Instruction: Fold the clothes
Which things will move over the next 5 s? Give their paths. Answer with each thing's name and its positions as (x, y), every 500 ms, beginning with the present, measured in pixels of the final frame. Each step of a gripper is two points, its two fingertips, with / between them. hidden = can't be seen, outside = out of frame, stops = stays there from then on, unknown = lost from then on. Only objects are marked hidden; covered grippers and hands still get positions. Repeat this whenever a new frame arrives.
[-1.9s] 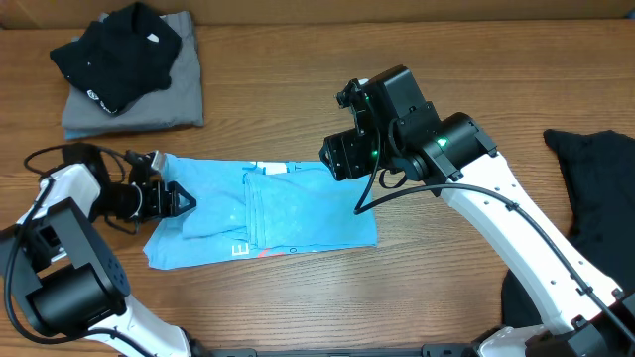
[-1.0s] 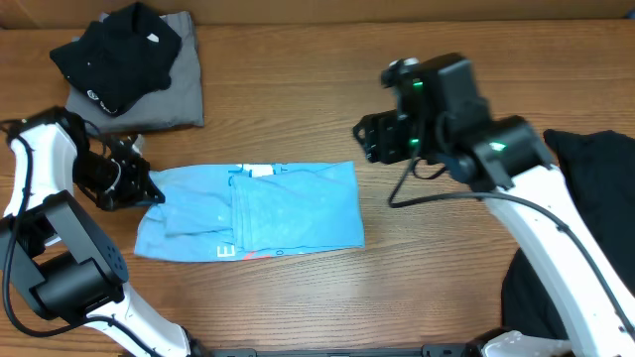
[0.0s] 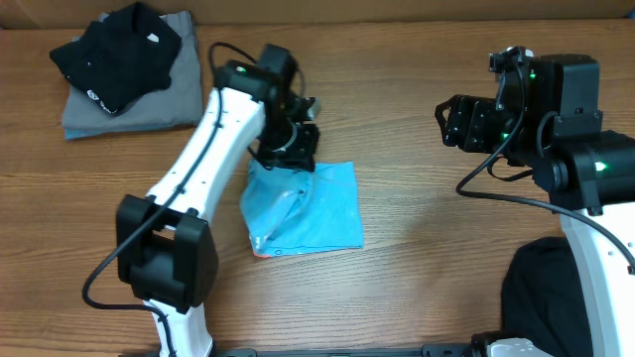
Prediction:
robot's left gripper: (313, 168)/(314, 168) (344, 177)/(358, 179) (310, 171)/(327, 173) (251, 186)/(273, 184) (296, 199)/(296, 199) (354, 226)/(364, 228) (318, 201)/(332, 202) (271, 176)/(284, 177) (276, 217)/(288, 218) (265, 215)/(280, 217) (264, 215)/(280, 217)
robot's right gripper: (438, 113)/(477, 115) (448, 115)/(488, 120) (446, 126)/(485, 131) (443, 130)/(480, 136) (443, 128)/(480, 134) (443, 128)/(481, 133) (435, 132)/(472, 137) (346, 187)/(371, 192) (331, 205)/(352, 210) (319, 193)/(342, 198) (314, 196)/(326, 199)

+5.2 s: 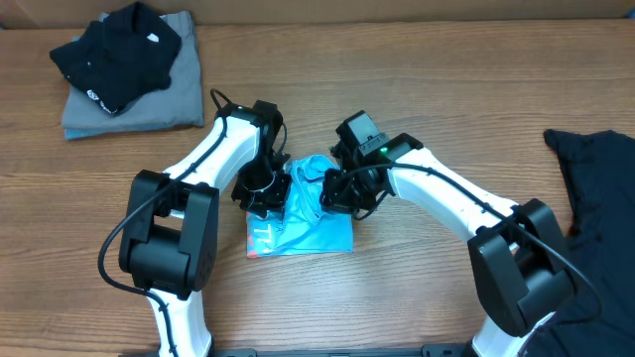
robot's left gripper: (264, 215)/(280, 216) (264, 215)/(281, 216) (264, 214)/(281, 216) (263, 214)/(281, 216) (263, 214)/(282, 215) (263, 213)/(282, 215) (245, 189)/(267, 189) (245, 183)/(269, 183) (245, 194)/(269, 193) stops
robot's right gripper: (324, 209)/(325, 209) (313, 195)/(330, 196) (314, 194)/(317, 194) (338, 215)/(339, 215) (351, 236)/(365, 237) (327, 202)/(346, 201) (304, 172)/(323, 172) (304, 182)/(319, 185) (331, 171)/(331, 171) (346, 176)/(346, 177) (340, 183)/(355, 185)

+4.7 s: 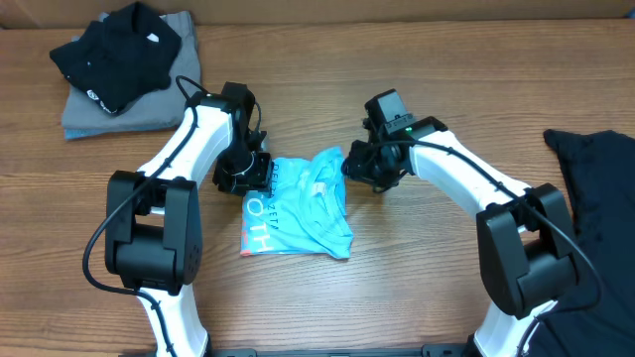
robot's left gripper: (245, 194)/(269, 194) (243, 194)/(270, 194) (243, 193)/(271, 193) (243, 194)/(271, 194) (231, 165)/(267, 165) (239, 160)/(265, 161) (238, 167)/(269, 169) (249, 155)/(269, 157) (259, 168)/(273, 168) (262, 171)/(265, 171) (261, 173)/(264, 173)
robot's right gripper: (345, 173)/(361, 177) (331, 198)/(344, 199) (338, 210)/(338, 210) (351, 211)/(363, 212) (320, 202)/(332, 202) (313, 217)/(320, 217) (329, 218)/(330, 218) (328, 232)/(349, 234) (326, 232)/(336, 231) (322, 232)/(334, 230) (323, 233)/(325, 233)

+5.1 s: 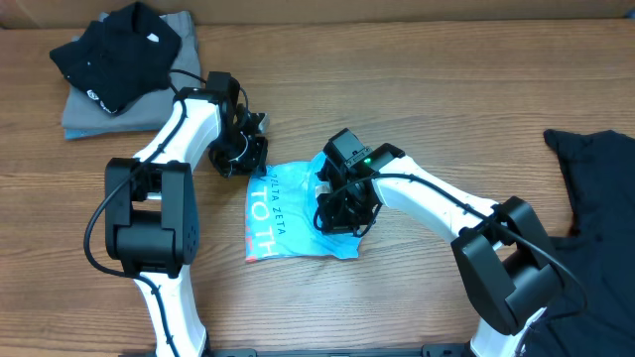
robot's left gripper: (261, 173)/(264, 173) (261, 174)/(264, 174) (260, 174)/(264, 174) (260, 175)/(264, 175) (260, 175)/(264, 175) (259, 175)/(266, 175) (258, 175)/(267, 175) (258, 175)/(267, 175) (257, 175)/(268, 175) (255, 175)/(264, 175) (274, 163)/(276, 164)
robot's right gripper: (324, 233)/(325, 233) (330, 213)/(335, 213) (312, 226)/(322, 226) (317, 221)/(329, 222) (314, 228)/(323, 228) (329, 218)/(329, 218) (310, 214)/(320, 215) (318, 217)/(318, 217) (328, 215)/(341, 217) (339, 214)/(352, 216) (352, 172)/(373, 173)

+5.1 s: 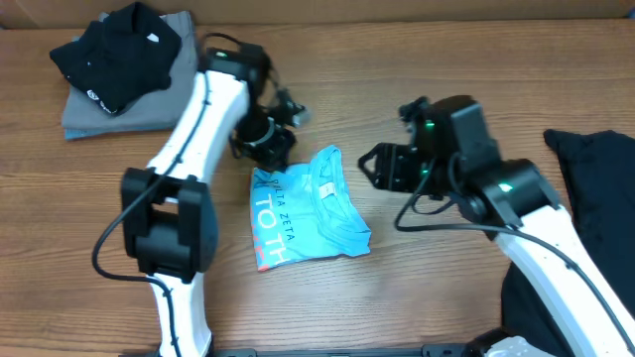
light blue T-shirt: (307, 210) (290, 201) (274, 191) (272, 193) (275, 193) (308, 185) (313, 185) stops
robot's left gripper: (286, 170)/(286, 170) (290, 197)/(290, 197) (253, 185)/(255, 185) (258, 169)/(265, 168) (248, 160)/(258, 159) (246, 149)/(261, 150) (275, 142)/(275, 142) (285, 125)/(286, 125) (247, 109)/(260, 108) (235, 147)/(249, 146) (261, 188)/(276, 185)
robot's right gripper: (362, 163)/(384, 165) (394, 144)/(416, 151) (358, 181)/(379, 188) (309, 205)/(333, 217) (326, 205)/(328, 205) (370, 153)/(386, 164) (331, 203)/(334, 205) (338, 227)/(342, 230) (340, 220)/(343, 222) (339, 158)/(345, 161) (341, 163)/(349, 167)

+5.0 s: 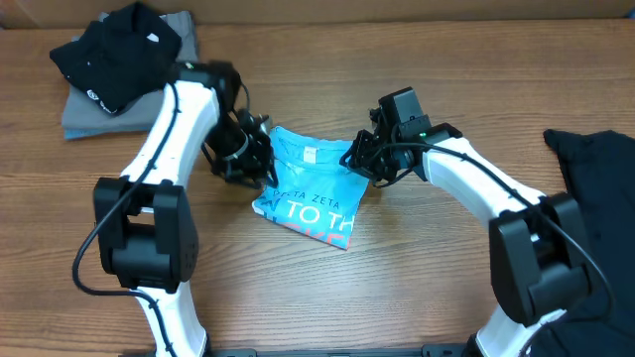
light blue T-shirt: (313, 187) (314, 190) (317, 191) (316, 187) (307, 181) (301, 178) (303, 178) (306, 178) (278, 144) (231, 89) (193, 45)
robot's left gripper: (261, 188)/(276, 185) (265, 207)/(281, 200) (271, 224)/(291, 214) (271, 205)/(279, 200) (229, 173)/(252, 159) (242, 200)/(274, 176) (246, 211)/(278, 185) (275, 205)/(290, 191) (274, 204)/(277, 203) (225, 94)/(229, 93) (154, 29)/(158, 28)
robot's right gripper: (341, 163)/(349, 167) (342, 180)/(347, 183) (352, 188)/(355, 192) (349, 188)/(353, 192) (344, 161)/(348, 164) (334, 171)/(340, 173) (333, 183)/(338, 186) (334, 184)/(338, 187) (343, 179)/(345, 181) (356, 153)/(358, 154) (358, 159)/(359, 160)

